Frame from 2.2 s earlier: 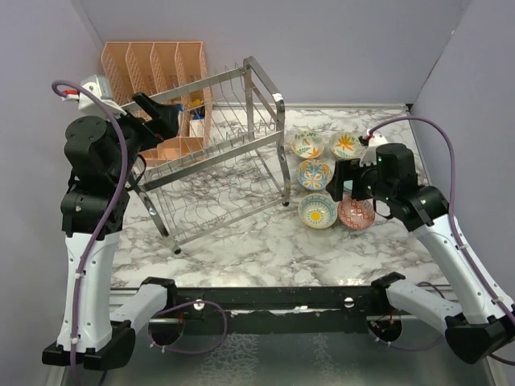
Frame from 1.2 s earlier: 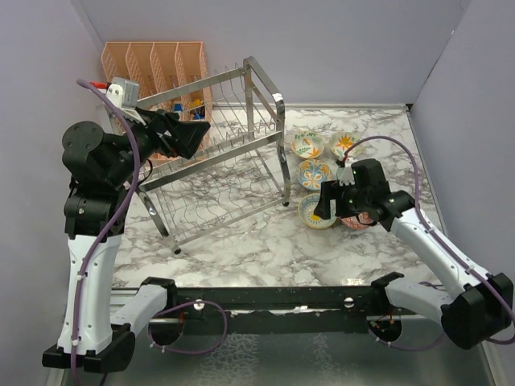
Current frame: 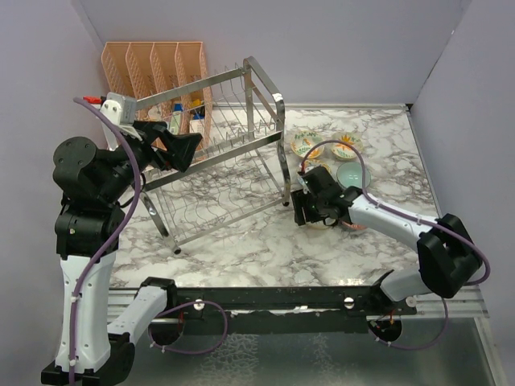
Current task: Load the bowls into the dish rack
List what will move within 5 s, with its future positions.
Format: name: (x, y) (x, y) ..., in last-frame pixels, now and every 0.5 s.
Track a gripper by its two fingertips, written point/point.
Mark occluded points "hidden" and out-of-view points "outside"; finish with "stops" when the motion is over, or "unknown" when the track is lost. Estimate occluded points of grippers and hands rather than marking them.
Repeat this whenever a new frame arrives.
yellow and blue patterned bowl: (318, 211) hidden hidden (308, 223) (262, 246) (223, 259) (203, 238) (190, 209) (177, 187) (169, 182) (168, 182)
robot's left gripper: (170, 123)/(200, 134) (171, 125)/(201, 136) (170, 126)/(200, 137) (170, 126)/(200, 136) (168, 120)/(199, 131) (162, 114)/(194, 126) (162, 114)/(194, 127) (166, 113)/(197, 125) (164, 112)/(197, 124) (165, 115)/(197, 126) (164, 117)/(197, 129)
robot's right gripper: (297, 219)/(312, 214) (299, 222)/(311, 218) (308, 216)/(310, 215) (303, 210)/(304, 209) (254, 259)/(256, 258) (215, 265)/(216, 264) (201, 241)/(202, 241) (188, 206)/(189, 206) (171, 180)/(172, 181) (166, 180)/(167, 181) (165, 181)/(166, 181)

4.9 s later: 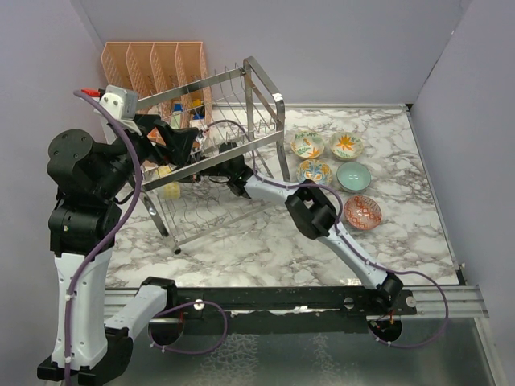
robot's left gripper: (164, 116)/(197, 128) (163, 117)/(196, 129) (162, 118)/(196, 130) (161, 119)/(195, 130) (161, 125)/(195, 138) (165, 127)/(197, 139) (168, 129)/(199, 141) (169, 129)/(200, 141) (172, 130)/(203, 141) (171, 130)/(202, 142) (169, 132)/(201, 145)
robot's right gripper: (165, 180)/(165, 181) (166, 183)/(168, 184) (173, 187)/(175, 188) (194, 226)/(194, 226) (243, 283)/(245, 278) (291, 229)/(311, 226) (310, 186)/(331, 187) (292, 160)/(312, 162) (290, 165)/(307, 168) (291, 173)/(308, 175) (295, 178)/(306, 179)

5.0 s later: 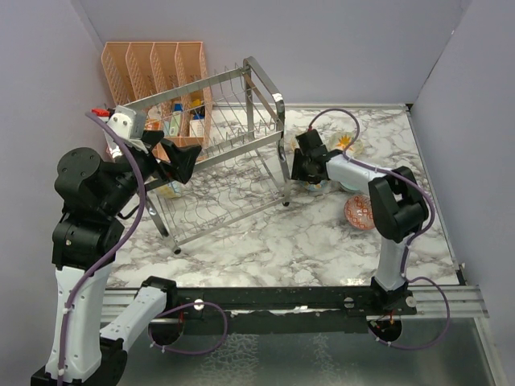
blue and orange floral bowl: (315, 175) (320, 176) (320, 178) (337, 186) (304, 259) (251, 284) (227, 263) (203, 237) (193, 213) (185, 188) (182, 174)
robot's left gripper: (169, 132)/(201, 145) (169, 133)/(201, 146) (170, 134)/(202, 146) (171, 133)/(203, 145) (171, 130)/(203, 142) (165, 129)/(198, 141) (161, 127)/(195, 140) stops
robot's right gripper: (295, 178)/(307, 179) (304, 173)/(306, 173) (306, 173)/(308, 173) (320, 181)/(322, 181) (288, 264)/(290, 263) (237, 289)/(238, 287) (218, 262)/(219, 262) (196, 235)/(196, 235) (189, 209)/(190, 209) (181, 184)/(182, 185) (177, 165)/(177, 166)

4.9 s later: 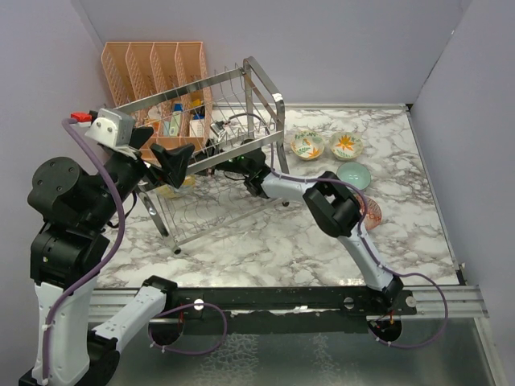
robot's left gripper: (158, 128)/(194, 144) (158, 130)/(193, 145) (158, 131)/(193, 147) (158, 131)/(193, 146) (162, 128)/(197, 142) (163, 126)/(198, 139) (161, 128)/(196, 141) (164, 131)/(198, 143) (165, 131)/(199, 143) (169, 132)/(202, 144) (170, 132)/(203, 143)
robot's right gripper: (179, 168)/(179, 168) (179, 173)/(179, 174) (179, 171)/(179, 172) (178, 170)/(179, 173) (183, 178)/(184, 180) (200, 239)/(200, 239) (253, 268)/(257, 265) (294, 239)/(308, 239) (306, 167)/(321, 168) (287, 136)/(302, 135) (286, 145)/(301, 142)

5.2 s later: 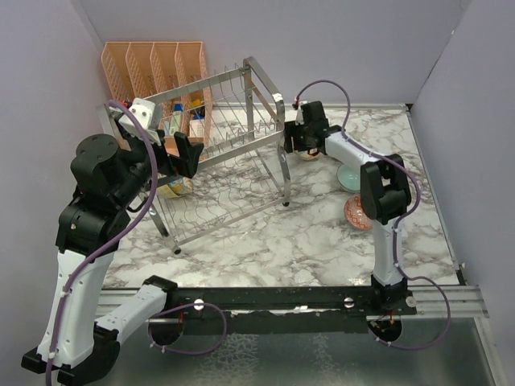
cream bowl with green and orange leaves: (307, 146) hidden hidden hidden hidden (328, 227) (290, 256) (244, 256) (221, 252) (207, 225) (198, 203)
robot's left gripper: (169, 132)/(202, 143) (164, 133)/(198, 144) (163, 134)/(197, 145) (161, 134)/(196, 146) (155, 137)/(191, 147) (156, 139)/(191, 149) (154, 140)/(190, 148) (153, 141)/(189, 149) (148, 139)/(185, 148) (146, 139)/(183, 149) (144, 141)/(182, 153)
robot's right gripper: (284, 149)/(299, 146) (286, 154)/(299, 150) (295, 146)/(297, 146) (296, 136)/(298, 135) (328, 173)/(330, 172) (317, 231)/(318, 230) (279, 266)/(280, 265) (231, 262)/(231, 261) (214, 255)/(214, 254) (200, 227)/(201, 227) (190, 204)/(190, 204)

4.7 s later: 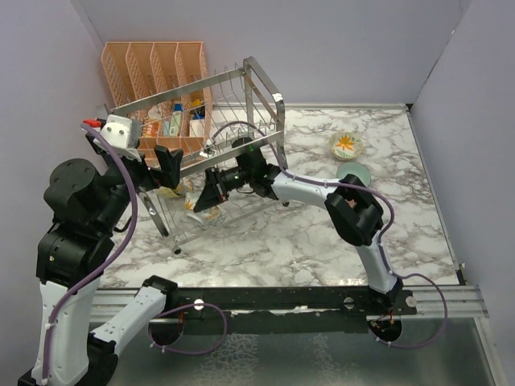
cream bowl with green and orange leaves: (202, 209) (196, 199) (192, 194) (192, 181) (187, 162) (189, 164) (191, 170) (191, 173) (188, 176) stops
robot's right gripper: (194, 212)/(195, 212) (188, 199)/(188, 198) (186, 195)/(186, 194) (186, 182)/(186, 182) (180, 162)/(180, 162) (184, 159)/(185, 159) (187, 163)/(187, 164) (189, 165)/(189, 166) (188, 165)/(190, 168) (189, 167)/(190, 168) (186, 203)/(185, 203)

